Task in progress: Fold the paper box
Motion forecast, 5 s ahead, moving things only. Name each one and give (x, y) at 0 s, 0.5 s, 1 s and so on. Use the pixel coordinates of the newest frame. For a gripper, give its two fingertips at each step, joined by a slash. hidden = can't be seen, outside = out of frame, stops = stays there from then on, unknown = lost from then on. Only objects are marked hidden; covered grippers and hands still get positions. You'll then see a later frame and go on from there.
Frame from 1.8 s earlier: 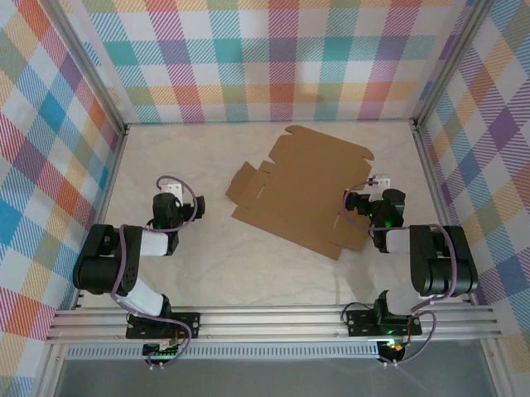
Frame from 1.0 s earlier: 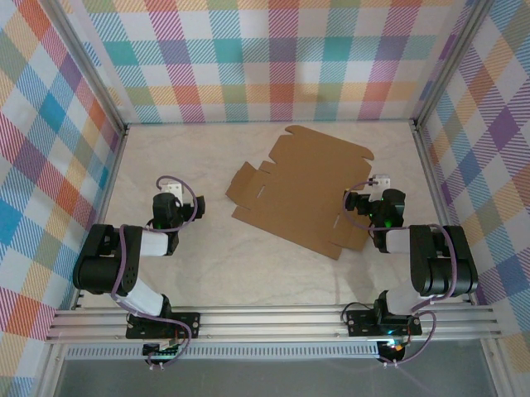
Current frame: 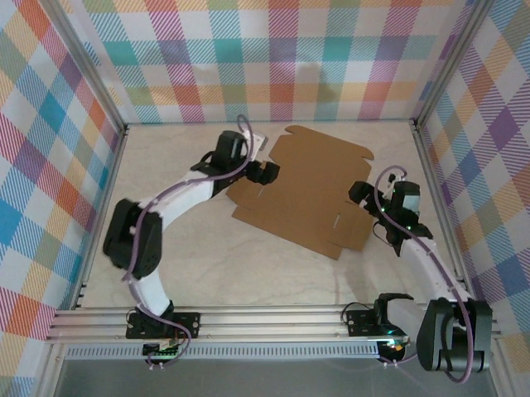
brown cardboard box blank: (303, 191) (301, 191) (283, 197) (265, 202) (256, 204) (250, 204) (247, 211) (234, 218) stops
robot's left gripper: (254, 152)/(276, 167) (252, 180)/(275, 179) (229, 200)/(251, 187) (219, 227)/(241, 213) (246, 251)/(273, 247) (231, 183)/(259, 182) (224, 202)/(246, 197) (217, 230)/(239, 220) (223, 211)/(243, 210) (218, 224)/(229, 222) (220, 224)/(230, 222)
robot's right gripper: (358, 187)/(380, 200) (349, 208)/(370, 222) (304, 224)/(325, 234) (303, 211)/(325, 223) (289, 173)/(310, 183) (311, 187)/(333, 198) (299, 214)/(318, 228) (290, 186)/(308, 200) (304, 190)/(322, 204) (292, 210)/(309, 220) (288, 209)/(305, 217)

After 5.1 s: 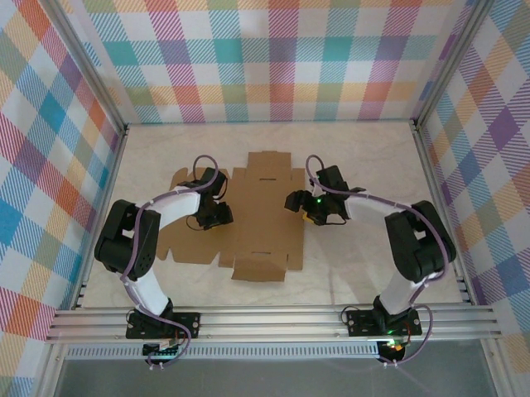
brown cardboard box blank: (235, 217) (234, 213) (234, 216) (234, 216) (234, 216) (234, 213) (236, 210) (239, 211) (245, 214) (259, 224) (265, 223)
robot's left gripper: (220, 223)/(230, 221) (218, 221)/(237, 217) (247, 206)/(271, 227) (268, 253)/(267, 284) (269, 263)/(266, 283) (270, 266)/(270, 266) (275, 262)/(275, 262) (276, 264)/(276, 264) (271, 241)/(282, 272) (241, 207)/(264, 210) (253, 220)/(268, 217)
robot's right gripper: (287, 206)/(304, 214) (285, 199)/(301, 206) (295, 198)/(313, 209) (321, 193)/(338, 206) (319, 195)/(335, 209) (319, 199)/(335, 213) (311, 198)/(320, 207) (301, 194)/(304, 198) (306, 195)/(306, 195) (319, 203)/(319, 203) (327, 201)/(328, 201)

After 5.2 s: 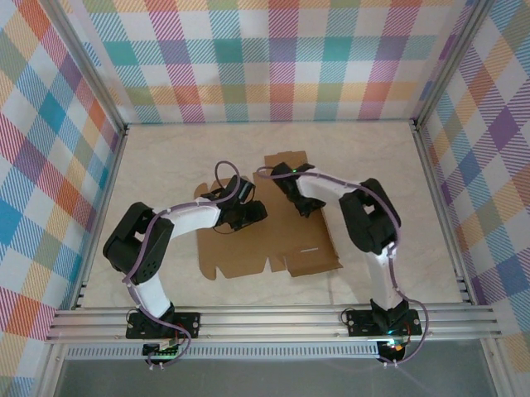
brown cardboard box blank: (267, 222) (267, 223) (272, 218) (272, 218) (271, 218) (269, 217) (266, 215) (260, 202) (257, 200) (256, 211) (257, 209)
robot's left gripper: (250, 220)/(264, 215) (250, 222)/(264, 216) (256, 220)/(269, 214) (256, 219)/(269, 213) (256, 219)/(270, 213) (254, 219)/(268, 213) (242, 201)/(267, 195) (262, 144)/(288, 138) (274, 131)/(294, 126) (278, 135)/(293, 124) (282, 129)/(290, 121)
robot's right gripper: (324, 201)/(324, 201) (327, 207)/(327, 207) (330, 202)/(330, 201) (326, 201)/(326, 201) (331, 201)/(332, 201) (324, 200)/(324, 200) (326, 190)/(326, 190) (322, 183)/(322, 182) (322, 179)/(322, 179) (316, 177)/(317, 177) (317, 173)/(317, 173)

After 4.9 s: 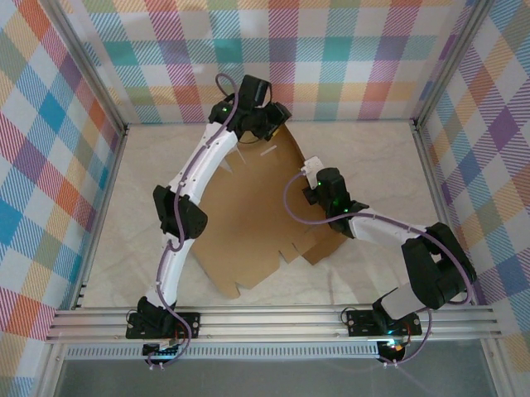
brown cardboard box blank: (257, 209) (258, 209) (258, 208) (252, 184) (250, 156) (257, 124) (266, 121) (265, 119) (266, 116) (272, 113) (272, 111)
robot's left gripper: (279, 127)/(289, 118) (287, 127)/(291, 124) (291, 124)/(291, 124) (292, 106)/(292, 106) (293, 93)/(293, 93) (312, 102)/(313, 101) (315, 106)/(315, 106) (306, 100)/(307, 99) (309, 111)/(309, 111) (318, 115)/(318, 115) (309, 110)/(310, 109)
robot's right gripper: (317, 174)/(317, 174) (319, 172)/(319, 172) (323, 170)/(323, 170) (322, 154)/(323, 154) (321, 144)/(321, 144) (321, 146)/(321, 146) (317, 149)/(318, 149) (316, 145)/(316, 145) (317, 149)/(317, 149) (317, 151)/(317, 151) (318, 146)/(318, 146)

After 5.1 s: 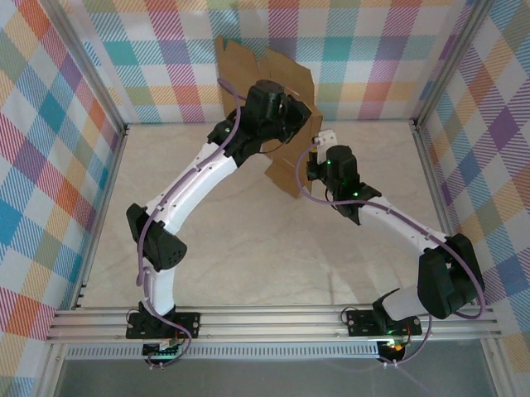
brown cardboard box blank: (272, 111) (273, 116) (267, 119) (267, 122) (300, 122) (266, 180) (259, 208) (270, 224) (269, 226) stops
robot's left gripper: (311, 115)/(312, 114) (314, 130)/(316, 127) (266, 126)/(290, 107) (202, 120)/(231, 105) (198, 131)/(227, 119) (207, 136)/(237, 127) (214, 151)/(242, 145) (218, 164)/(244, 157) (220, 212)/(243, 202) (218, 217)/(241, 204) (218, 217)/(241, 205)
robot's right gripper: (317, 149)/(318, 149) (316, 156)/(316, 156) (316, 152)/(317, 152) (315, 154)/(316, 154) (342, 151)/(342, 151) (323, 191)/(323, 191) (325, 207)/(326, 207) (331, 201)/(331, 201) (326, 200)/(331, 199) (321, 198)/(337, 198) (323, 210)/(338, 211)

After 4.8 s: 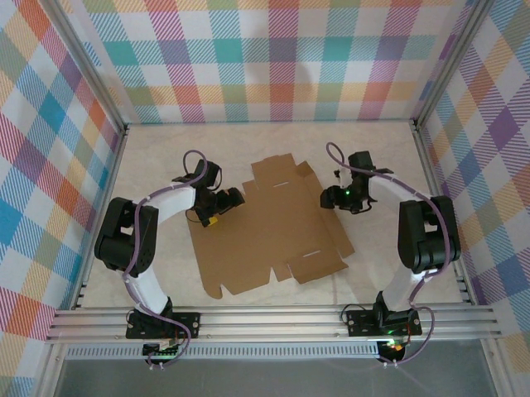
brown cardboard box blank: (267, 228) (267, 228) (267, 226) (265, 223) (262, 220) (259, 217) (257, 215) (257, 216) (258, 217) (262, 220) (270, 223)
robot's left gripper: (218, 217)/(241, 205) (218, 217)/(241, 205) (214, 214)/(238, 204) (213, 175)/(239, 177) (219, 169)/(231, 170) (228, 171)/(235, 172) (228, 171)/(232, 172) (226, 171)/(229, 171) (227, 172)/(227, 172) (234, 178)/(235, 178) (246, 189)/(248, 191)
robot's right gripper: (325, 205)/(340, 206) (323, 211)/(331, 212) (327, 211)/(327, 211) (324, 193)/(324, 193) (318, 184)/(318, 184) (315, 183)/(315, 183) (315, 181)/(315, 181) (315, 182)/(315, 182) (314, 182)/(315, 182) (316, 180)/(316, 180) (318, 180)/(318, 179)

